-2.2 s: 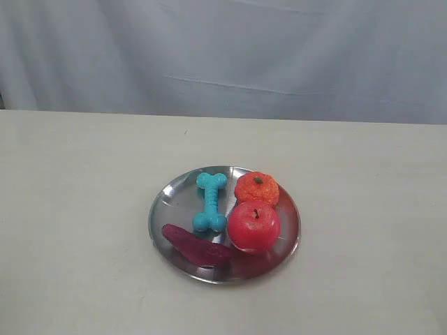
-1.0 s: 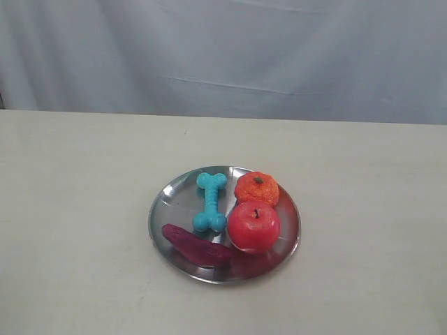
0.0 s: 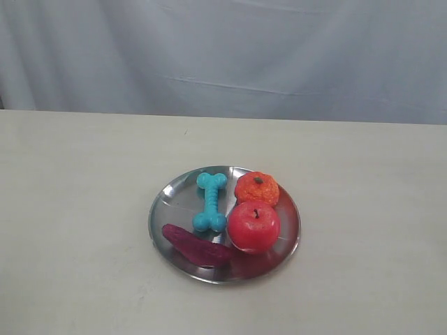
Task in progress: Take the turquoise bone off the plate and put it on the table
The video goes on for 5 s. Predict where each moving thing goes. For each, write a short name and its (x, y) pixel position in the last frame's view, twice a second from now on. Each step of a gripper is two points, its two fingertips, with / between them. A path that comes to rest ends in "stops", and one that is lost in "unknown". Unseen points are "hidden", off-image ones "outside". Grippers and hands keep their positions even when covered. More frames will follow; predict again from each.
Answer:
robot's right gripper: outside outside outside (419, 139)/(419, 139) (256, 135)/(256, 135) (194, 154)/(195, 154) (210, 173)/(210, 173) (194, 176)/(226, 169) (190, 185)/(221, 177) (190, 195)/(220, 188) (195, 202)/(224, 196)

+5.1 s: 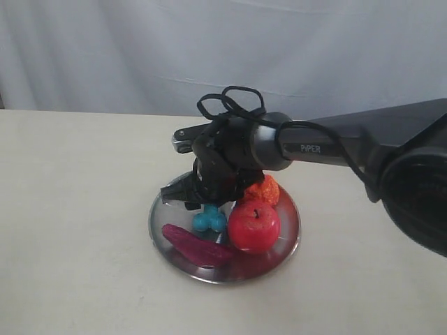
turquoise toy bone: (211, 202) (212, 202) (212, 191) (264, 145) (350, 156) (350, 208) (336, 218) (333, 224) stops
robot's right gripper: (195, 204)/(223, 198) (196, 205)/(223, 200) (201, 202)/(218, 199) (231, 129)/(252, 127) (352, 179)/(375, 177) (340, 210)/(360, 210) (326, 218)/(344, 218) (324, 223)/(342, 223) (316, 223)/(351, 222) (350, 171)/(395, 172) outside

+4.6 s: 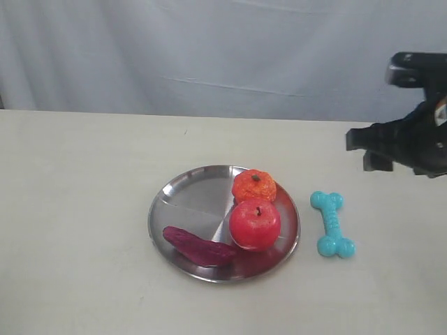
robot's right gripper: (368, 162)/(417, 166) outside outside outside outside outside outside outside stops

